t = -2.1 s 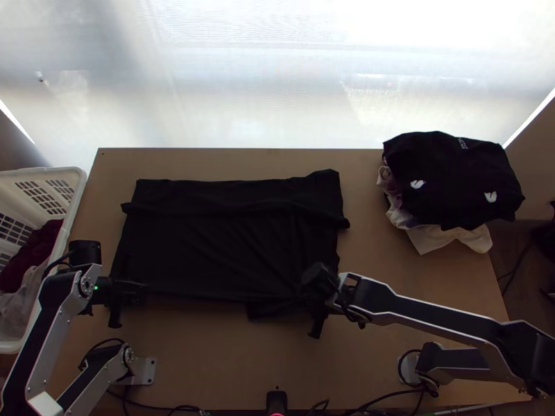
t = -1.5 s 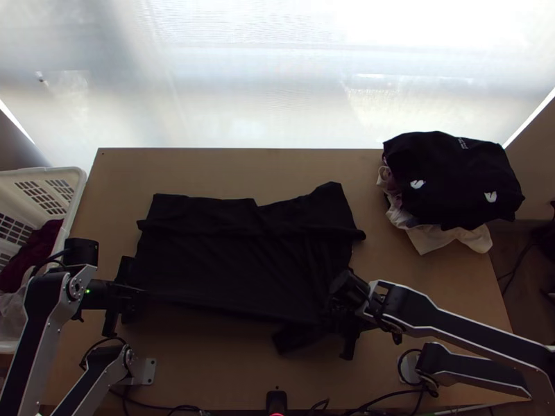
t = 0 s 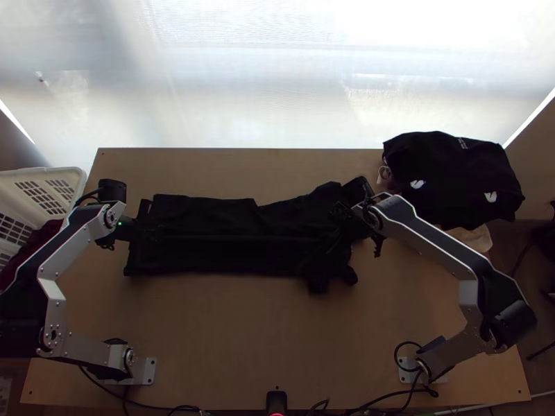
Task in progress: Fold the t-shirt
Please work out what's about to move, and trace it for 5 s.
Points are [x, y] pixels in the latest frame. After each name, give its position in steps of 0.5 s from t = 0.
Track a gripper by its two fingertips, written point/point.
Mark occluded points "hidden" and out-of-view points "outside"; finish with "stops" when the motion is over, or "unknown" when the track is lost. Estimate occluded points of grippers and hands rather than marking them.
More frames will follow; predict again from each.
robot's left gripper: [160, 239]/[160, 239] [161, 240]/[161, 240] [164, 216]/[162, 240] [152, 195]/[157, 225] [147, 216]/[155, 246] [164, 250]/[164, 250] [168, 256]/[168, 256] [158, 253]/[158, 253] [148, 241]/[148, 241] [129, 212]/[129, 212] [141, 212]/[154, 238]
robot's right gripper: [333, 241]/[333, 240] [328, 228]/[328, 227] [326, 230]/[336, 223] [332, 226]/[348, 215] [321, 229]/[332, 219] [303, 236]/[303, 236] [293, 244]/[293, 244] [288, 251]/[288, 251] stops

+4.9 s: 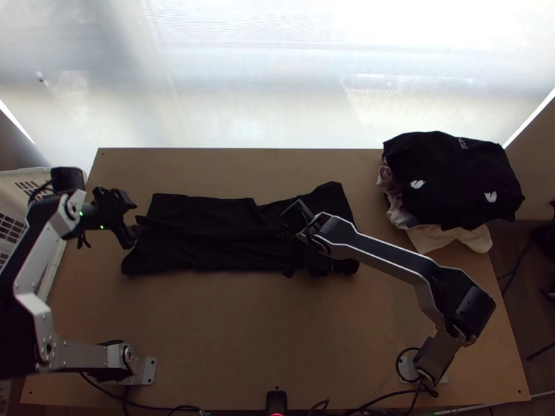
robot's left gripper: [136, 208]/[149, 231] [158, 242]/[167, 271] [169, 258]/[175, 285] [166, 245]/[173, 272] [162, 244]/[168, 267] [164, 247]/[166, 253] [162, 236]/[168, 258] [163, 235]/[170, 261] [164, 235]/[172, 260] [168, 246]/[170, 252] [184, 223]/[184, 227]

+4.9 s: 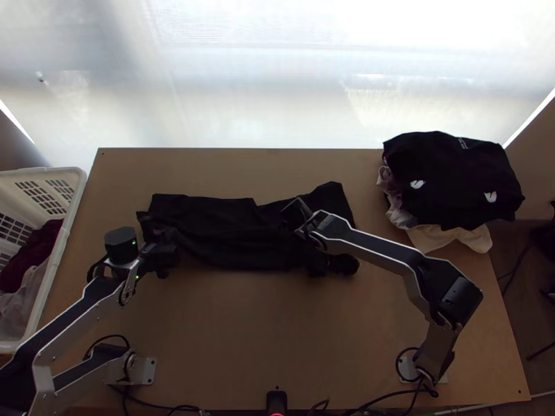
black t-shirt: [251, 230] [266, 231] [288, 231] [296, 231] [305, 231] [311, 231] stops
robot's left gripper: [177, 229]/[178, 233] [217, 219]/[217, 224] [267, 219]/[265, 223] [322, 225]/[319, 228] [355, 240]/[352, 243] [371, 236]/[354, 255] [355, 242]/[337, 264] [330, 211]/[322, 242] [285, 211]/[288, 218] [272, 232]/[273, 234] [272, 233]/[273, 235]
robot's right gripper: [286, 247]/[286, 247] [293, 231]/[293, 231] [344, 208]/[344, 208] [379, 216]/[379, 216] [403, 225]/[403, 225] [410, 231]/[410, 231] [409, 234]/[409, 234] [404, 237]/[404, 237] [368, 229]/[368, 229] [320, 225]/[320, 225] [291, 228]/[291, 228]

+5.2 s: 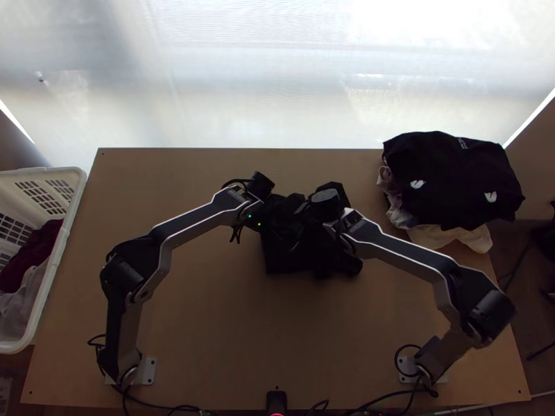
robot's left gripper: [271, 233]/[273, 235] [269, 234]/[271, 236] [269, 235]/[270, 237] [267, 236]/[269, 238] [266, 234]/[268, 236] [266, 233]/[267, 235] [265, 233]/[267, 235] [265, 233]/[267, 235] [266, 234]/[268, 236] [265, 231]/[269, 235] [259, 211]/[277, 230]
robot's right gripper: [286, 229]/[286, 229] [286, 226]/[286, 226] [324, 212]/[324, 212] [366, 209]/[366, 209] [322, 226]/[322, 226] [299, 237]/[299, 237] [297, 237]/[297, 237] [319, 220]/[319, 220] [363, 212]/[363, 212] [391, 209]/[394, 206] [349, 246]/[368, 221]

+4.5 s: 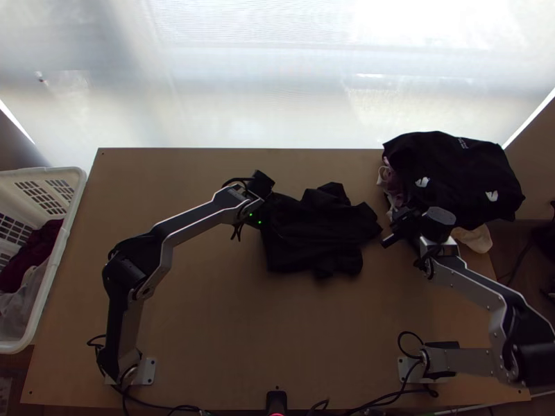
black t-shirt: [315, 231] [315, 231] [315, 231] [315, 231] [315, 231] [315, 230] [315, 228] [314, 224] [311, 168] [337, 136] [368, 118]
robot's left gripper: [265, 231]/[269, 235] [259, 211]/[277, 230] [240, 201]/[260, 218] [215, 191]/[236, 206] [205, 193]/[226, 208] [198, 192]/[220, 206] [193, 192]/[215, 205] [187, 192]/[210, 204] [176, 196]/[200, 207] [167, 212]/[191, 222] [164, 213]/[189, 222]
robot's right gripper: [391, 209]/[394, 206] [349, 246]/[368, 221] [322, 277]/[331, 247] [298, 283]/[301, 254] [284, 283]/[286, 256] [280, 270]/[282, 243] [281, 244]/[283, 226] [275, 205]/[275, 203] [307, 118]/[309, 116] [349, 83]/[352, 82] [385, 65]/[387, 64]

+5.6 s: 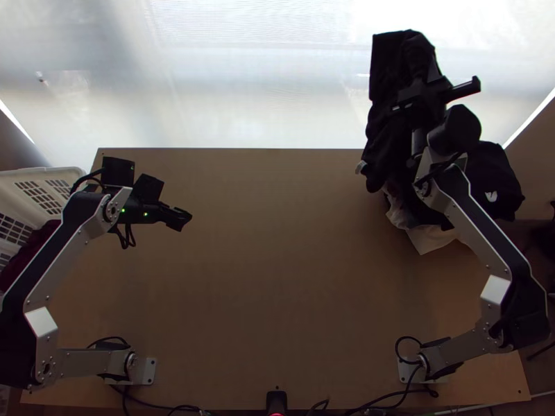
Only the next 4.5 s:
black t-shirt: [404, 113] [425, 114] [437, 139] [450, 156] [461, 168] [459, 174] [459, 176] [454, 176] stops
robot's left gripper: [168, 210]/[192, 220] [173, 207]/[196, 217] [178, 207]/[201, 218] [185, 208]/[207, 221] [189, 208]/[211, 222] [188, 210]/[210, 224] [187, 210]/[209, 224] [182, 211]/[204, 226] [178, 214]/[201, 229] [169, 216]/[193, 232]
robot's right gripper: [425, 54]/[428, 53] [457, 48]/[459, 47] [485, 82]/[487, 81] [519, 127]/[521, 126] [529, 150]/[538, 150] [506, 176]/[543, 173] [508, 178]/[546, 176] [515, 167]/outside [504, 150]/[537, 152] [509, 128]/[524, 130]

